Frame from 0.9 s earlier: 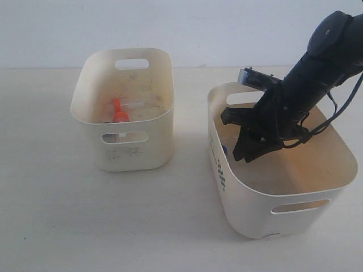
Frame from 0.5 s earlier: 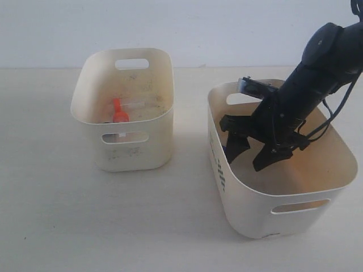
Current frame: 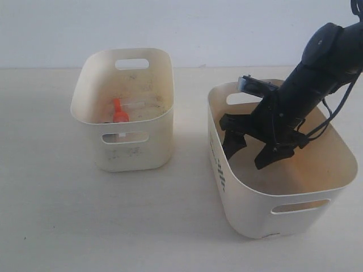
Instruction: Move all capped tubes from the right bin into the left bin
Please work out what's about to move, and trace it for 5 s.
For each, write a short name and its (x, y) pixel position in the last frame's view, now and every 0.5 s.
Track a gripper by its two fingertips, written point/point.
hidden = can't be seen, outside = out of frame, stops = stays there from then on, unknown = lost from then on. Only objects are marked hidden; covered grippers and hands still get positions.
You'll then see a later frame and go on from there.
clear tube with blue cap: hidden hidden hidden (222, 165) (229, 136) (222, 72) (163, 53) (133, 96) (150, 117) hidden (153, 117)
cream bin with checkered marking: (279, 161) (274, 161) (270, 160) stops
robot's right gripper: (222, 157)/(256, 163) (213, 163)/(247, 167) (216, 170)/(241, 174) (217, 172)/(231, 174) (221, 151)/(236, 152) (228, 33)/(245, 39) (150, 45)/(169, 50) (112, 69)/(144, 73) (117, 50)/(118, 50) (157, 91)/(158, 91) (166, 132)/(166, 131)

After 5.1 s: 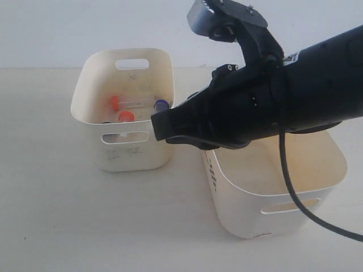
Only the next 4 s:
robot's right gripper: (166, 131)/(166, 131) (192, 130)/(193, 130) outside outside outside outside outside stops

